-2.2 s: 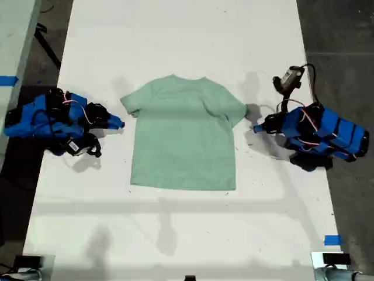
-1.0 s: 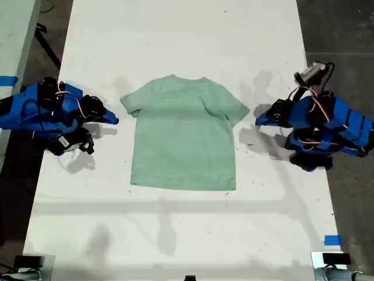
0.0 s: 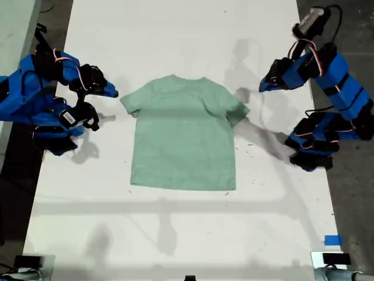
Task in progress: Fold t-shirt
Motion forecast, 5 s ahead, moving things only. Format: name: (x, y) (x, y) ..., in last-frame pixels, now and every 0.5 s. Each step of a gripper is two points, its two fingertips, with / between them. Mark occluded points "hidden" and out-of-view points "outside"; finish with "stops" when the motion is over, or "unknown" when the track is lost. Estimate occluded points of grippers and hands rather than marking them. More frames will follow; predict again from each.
robot's right gripper: (262, 88)/(262, 88) (264, 93)/(249, 88) (262, 98)/(247, 96) (259, 102)/(245, 102) (255, 111)/(242, 112) (251, 110)/(250, 110) (255, 104)/(255, 104) (238, 95)/(237, 95) (202, 107)/(202, 107) (203, 107)/(188, 106) (242, 92)/(232, 90)

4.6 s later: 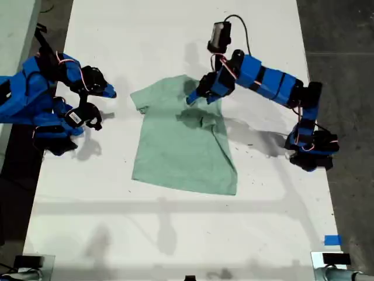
mint green t-shirt: (183, 137) (183, 137) (183, 137) (182, 136) (180, 135) (179, 134) (172, 128) stops
robot's left gripper: (113, 96)/(114, 96) (119, 98)/(124, 97) (121, 92)/(134, 91) (129, 96)/(141, 95) (132, 98)/(144, 97) (131, 95)/(132, 95) (138, 76)/(139, 76) (172, 87)/(172, 87) (176, 90)/(188, 94) (143, 93)/(154, 97) (136, 117)/(146, 122)
robot's right gripper: (208, 101)/(193, 100) (249, 95)/(239, 93) (256, 100)/(248, 98) (257, 100)/(249, 98) (259, 100)/(252, 98) (262, 101)/(255, 98) (263, 103)/(256, 100) (263, 109)/(257, 106) (262, 111)/(255, 108) (247, 122)/(237, 123) (230, 137)/(219, 140)

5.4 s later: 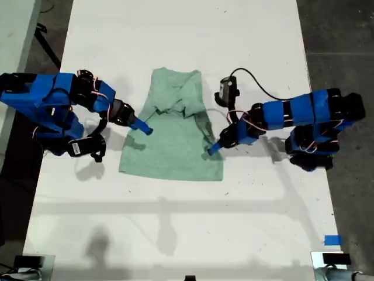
mint green t-shirt: (173, 128) (174, 128) (176, 128) (174, 129) (173, 129) (172, 129) (172, 129) (168, 130) (160, 131) (162, 132) (165, 133)
robot's left gripper: (139, 129)/(148, 133) (139, 129)/(148, 134) (139, 129)/(148, 134) (140, 129)/(148, 134) (139, 130)/(148, 134) (130, 142)/(139, 146) (124, 149)/(135, 153) (129, 150)/(130, 151) (118, 143)/(118, 143) (141, 155)/(141, 155) (154, 157)/(169, 164)
robot's right gripper: (224, 145)/(213, 149) (224, 150)/(218, 152) (227, 149)/(226, 149) (200, 150)/(199, 150) (192, 153)/(184, 154) (211, 131)/(195, 132) (230, 125)/(218, 126) (232, 125)/(221, 126) (232, 126)/(222, 126) (233, 127)/(223, 127) (235, 129)/(226, 129)

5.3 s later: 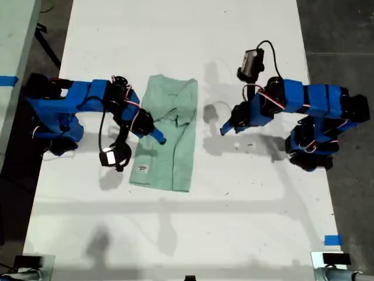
mint green t-shirt: (166, 133) (166, 133) (166, 133) (166, 133) (165, 133) (168, 153) (169, 143) (173, 133) (174, 130) stops
robot's left gripper: (145, 138)/(161, 145) (121, 154)/(136, 162) (126, 167)/(139, 176) (130, 171)/(143, 180) (135, 173)/(136, 174) (144, 187)/(145, 188) (148, 169)/(149, 169) (157, 120)/(158, 120) (148, 98)/(161, 100) (103, 66)/(115, 62) (116, 116)/(117, 115)
robot's right gripper: (236, 130)/(226, 130) (216, 159)/(205, 160) (193, 173)/(182, 175) (192, 178)/(182, 180) (188, 180)/(187, 181) (194, 194)/(193, 194) (191, 163)/(190, 163) (197, 123)/(196, 123) (208, 102)/(196, 102) (268, 77)/(258, 72) (263, 124)/(263, 124)

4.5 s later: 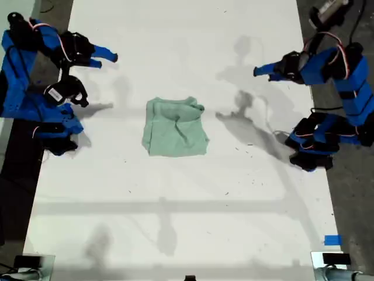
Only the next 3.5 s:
robot's left gripper: (103, 66)/(115, 62) (116, 116)/(117, 115) (120, 131)/(120, 131) (120, 132)/(121, 132) stops
robot's right gripper: (268, 77)/(258, 72) (263, 124)/(263, 124) (218, 113)/(218, 113) (182, 127)/(182, 127) (195, 101)/(195, 101) (214, 81)/(213, 81) (254, 122)/(253, 122) (254, 141)/(253, 140)

